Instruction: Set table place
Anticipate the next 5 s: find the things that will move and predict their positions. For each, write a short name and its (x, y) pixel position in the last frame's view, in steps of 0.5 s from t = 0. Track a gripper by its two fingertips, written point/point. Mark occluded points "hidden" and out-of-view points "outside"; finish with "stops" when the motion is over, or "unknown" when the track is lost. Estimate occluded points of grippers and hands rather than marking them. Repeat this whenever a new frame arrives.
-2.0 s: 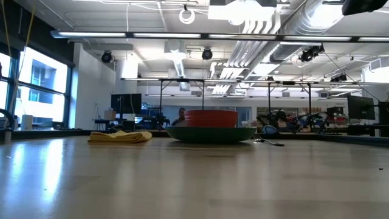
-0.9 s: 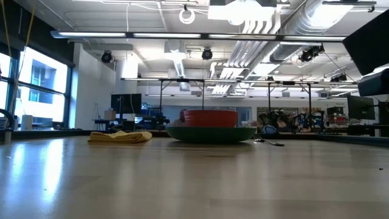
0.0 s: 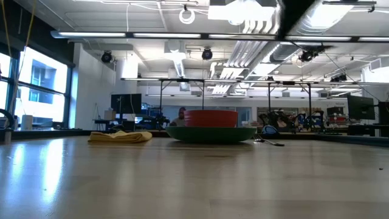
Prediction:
metal spoon: (291, 41) (261, 2) (244, 10) (241, 10) (235, 14) (228, 15) (236, 4) (171, 115) (154, 144) stops
robot's left gripper: outside outside outside outside outside outside outside (214, 15)/(221, 6) (165, 70)/(163, 66) (154, 130)/(147, 133) (154, 138)/(147, 138)
robot's right gripper: (286, 43)/(286, 43) outside outside outside outside outside (236, 0)/(236, 0) (242, 5)/(242, 5) (266, 9)/(266, 9) outside outside

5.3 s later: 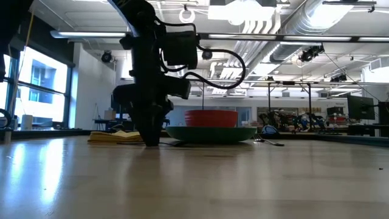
metal spoon: (154, 144) (157, 130) (173, 96) (185, 89) (193, 108) (198, 109) (199, 112) (200, 115) stops
robot's left gripper: (152, 149)/(146, 151) (150, 140)/(150, 140) (170, 50)/(170, 50) (180, 87)/(180, 87) (188, 107)/(188, 107) (193, 109)/(193, 109) (197, 110)/(197, 111) (210, 50)/(210, 49) (157, 3)/(157, 3) (116, 40)/(116, 40) (94, 55)/(94, 55)
robot's right gripper: outside outside outside outside outside outside outside outside outside outside (303, 37)/(303, 37)

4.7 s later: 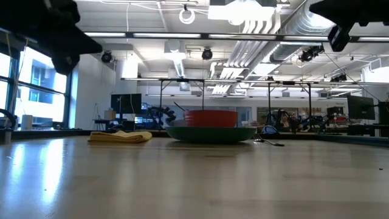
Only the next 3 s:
robot's left gripper: (104, 49)/(104, 49) (92, 53)/(92, 53) stops
robot's right gripper: (309, 7)/(309, 7) (300, 49)/(300, 49) (298, 63)/(298, 63) stops

